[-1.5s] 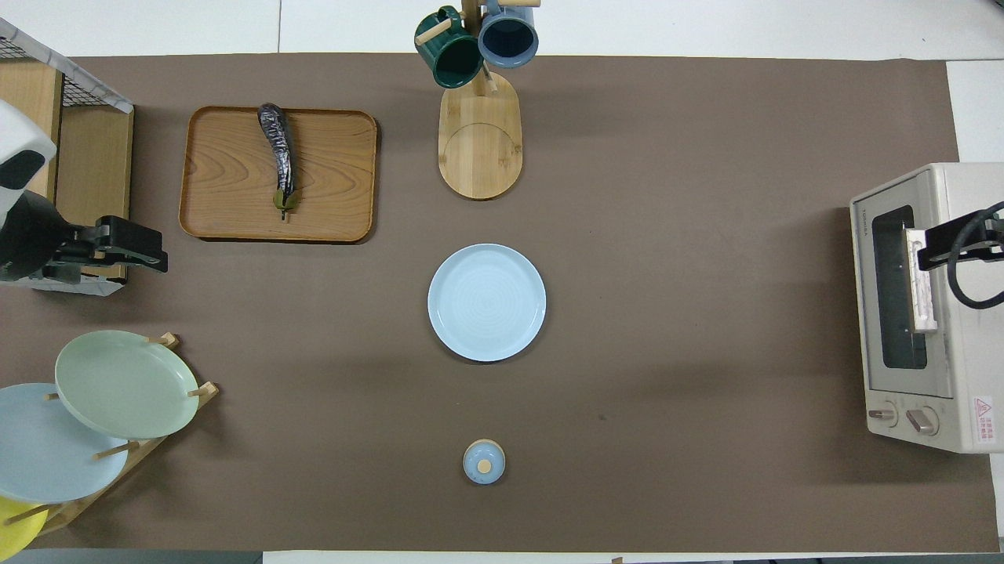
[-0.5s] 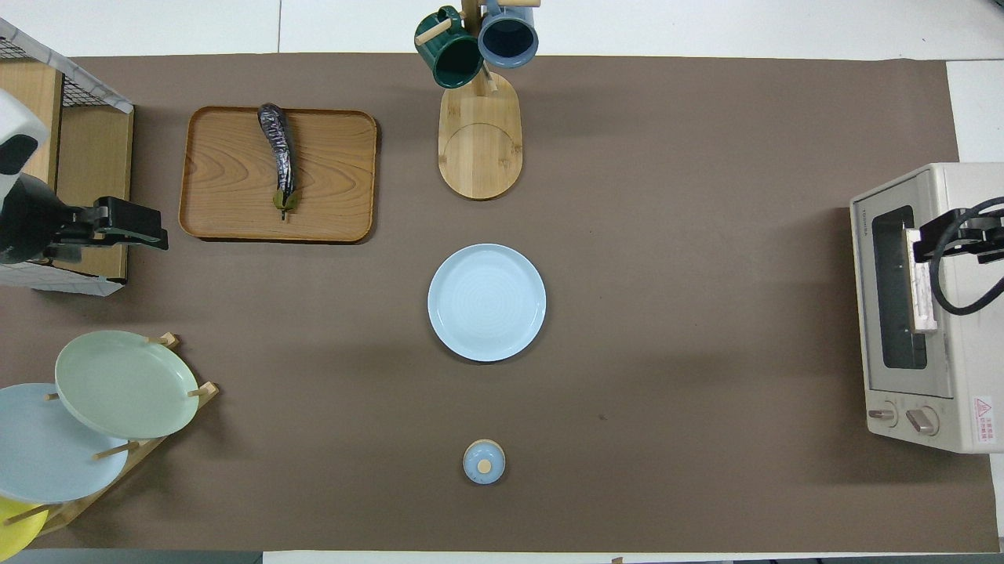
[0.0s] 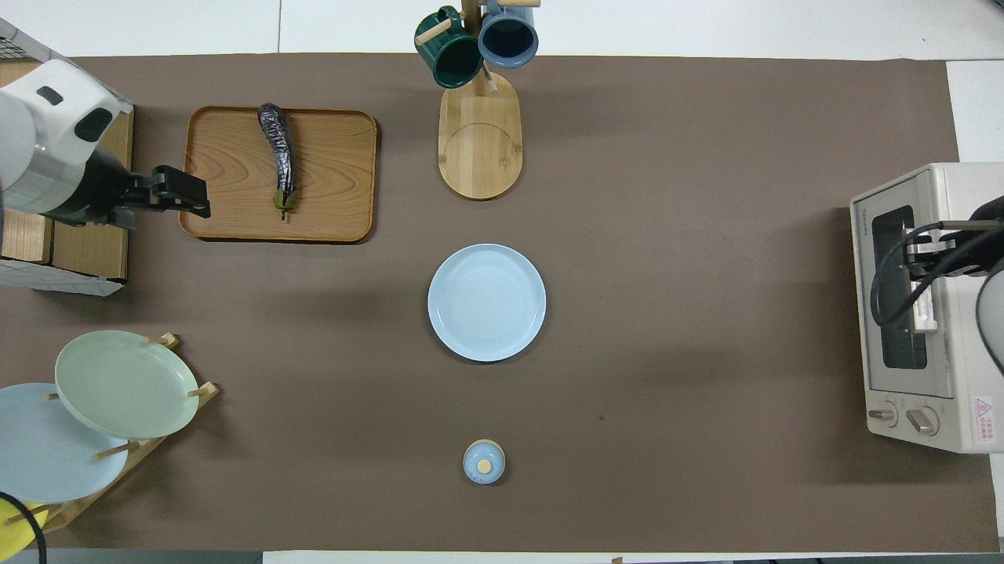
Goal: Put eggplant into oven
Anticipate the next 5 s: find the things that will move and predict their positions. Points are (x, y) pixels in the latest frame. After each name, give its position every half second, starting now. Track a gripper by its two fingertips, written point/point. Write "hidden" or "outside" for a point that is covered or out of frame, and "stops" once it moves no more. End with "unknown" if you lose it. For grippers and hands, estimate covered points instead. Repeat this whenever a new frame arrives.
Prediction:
purple eggplant: (281, 158) (281, 158) (281, 158) (281, 158) (280, 157) (291, 165) (366, 215) (458, 279) (485, 300) stops
toaster oven door with glass window: (899, 285) (899, 285) (899, 285) (899, 285) (897, 285) (884, 286) (854, 288) (825, 291) (815, 293) stops
robot's left gripper: (199, 206)/(128, 218) (278, 179)/(222, 188) (308, 179)/(255, 184) (304, 183)/(257, 183) (293, 182)/(274, 182) (296, 183)/(279, 183) (384, 245)/(365, 246) (483, 303)/(465, 303) (499, 332)/(482, 331) (499, 320)/(455, 319) (336, 230)/(271, 234)
robot's right gripper: (918, 271)/(917, 271) (921, 278)/(920, 278) (914, 287)/(913, 287) (918, 288)/(917, 289) (918, 288)/(917, 288) (892, 289)/(892, 289) (826, 291)/(825, 291) (765, 292)/(764, 292) (747, 288)/(746, 288) (689, 266)/(684, 266) (642, 255)/(608, 257)

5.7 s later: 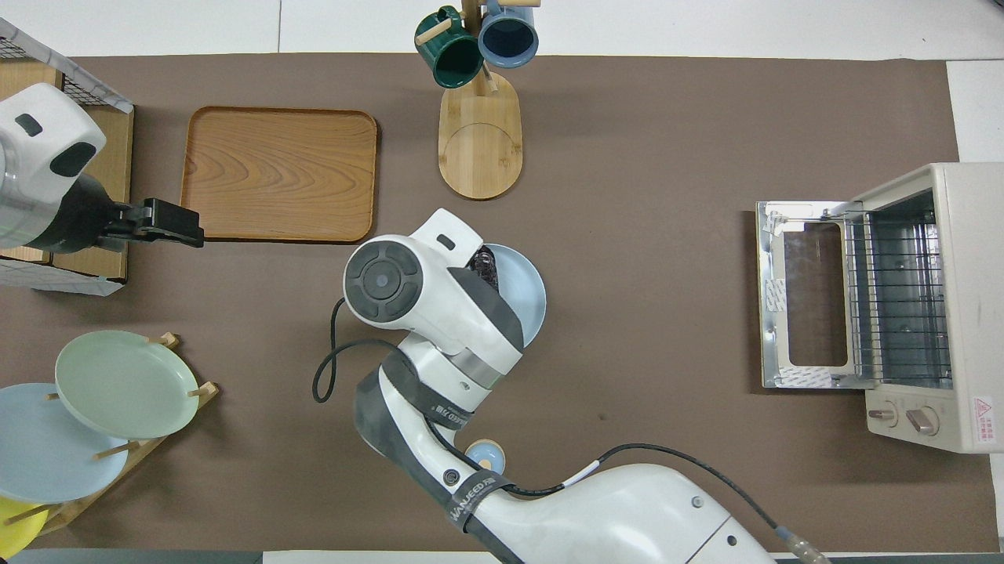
purple eggplant: (486, 298) (486, 298) (486, 298) (564, 291) (729, 273) hidden hidden hidden hidden hidden hidden
light blue plate: (486, 302) (486, 302) (486, 302) (561, 294) (736, 278) hidden (905, 284) stops
robot's left gripper: (192, 235)/(117, 240) (192, 256)/(116, 260) (166, 258)/(83, 260) stops
robot's right gripper: (450, 286)/(422, 289) (434, 300)/(405, 305) (436, 310)/(426, 312) (505, 303)/(504, 303) (662, 277)/(661, 277) (805, 298)/(803, 298) (850, 296)/(849, 297) (844, 297)/(828, 300) (771, 286)/(769, 286) (737, 294)/(737, 294) (738, 307)/(738, 307)

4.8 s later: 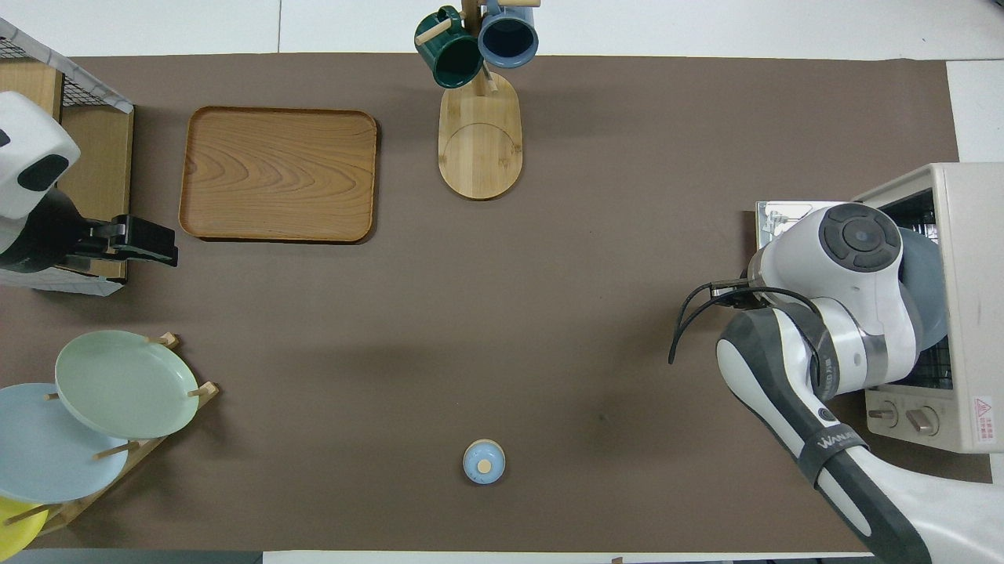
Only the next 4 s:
light blue plate: (900, 288) (900, 288) (900, 288) hidden hidden hidden (938, 287) stops
toaster oven door with glass window: (813, 295) (813, 295) (817, 294) (854, 288) (897, 285) stops
robot's right gripper: (736, 302)/(736, 302) (747, 308)/(746, 308) (753, 307)/(753, 307) (832, 287)/(831, 288) (913, 287)/(912, 287) (963, 274)/(952, 276) (982, 273)/(932, 279) outside/(923, 272) outside/(925, 269)

